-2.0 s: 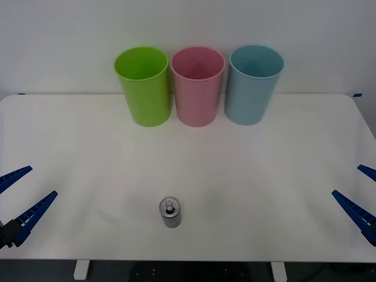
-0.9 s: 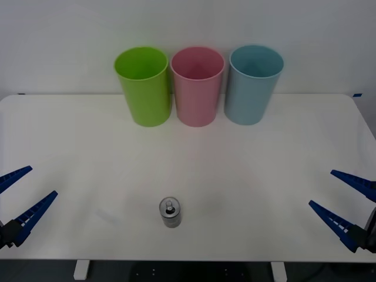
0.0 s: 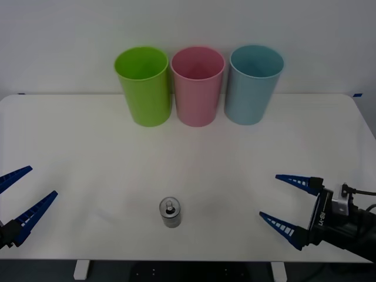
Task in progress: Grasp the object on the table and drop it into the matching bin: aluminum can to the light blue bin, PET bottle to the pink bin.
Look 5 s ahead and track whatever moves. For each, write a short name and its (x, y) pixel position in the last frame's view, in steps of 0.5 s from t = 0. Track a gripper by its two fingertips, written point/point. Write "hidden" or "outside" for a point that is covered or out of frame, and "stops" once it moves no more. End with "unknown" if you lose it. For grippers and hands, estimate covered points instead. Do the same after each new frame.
aluminum can: (170, 213) (170, 213) (170, 213) (170, 213) (170, 213) (170, 213) (170, 213) (171, 212) (170, 208) (173, 191) (187, 164)
robot's right gripper: (262, 212)/(276, 178) (233, 216)/(246, 182) (211, 224)/(223, 189) (193, 228)/(205, 191) (179, 231)/(192, 194) (164, 230)/(179, 194) (158, 228)/(175, 193) (161, 220)/(172, 199) (163, 211)/(164, 209) (166, 190)/(167, 189) (176, 164)/(177, 163)

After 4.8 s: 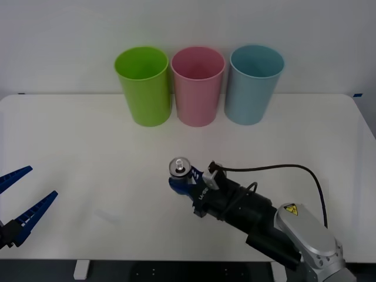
aluminum can: (180, 175) (199, 147) (226, 108) (244, 70) (262, 32) (270, 16) (270, 17) hidden hidden hidden hidden
robot's right gripper: (172, 174)/(173, 173) (187, 145)/(189, 144) (215, 105)/(216, 104) (238, 57)/(240, 56) (257, 21)/(258, 21) (265, 11)/(266, 11) (262, 15)/(264, 15) (250, 18)/(277, 14) (247, 25)/(281, 19) (250, 47)/(283, 35) (262, 87)/(292, 68)

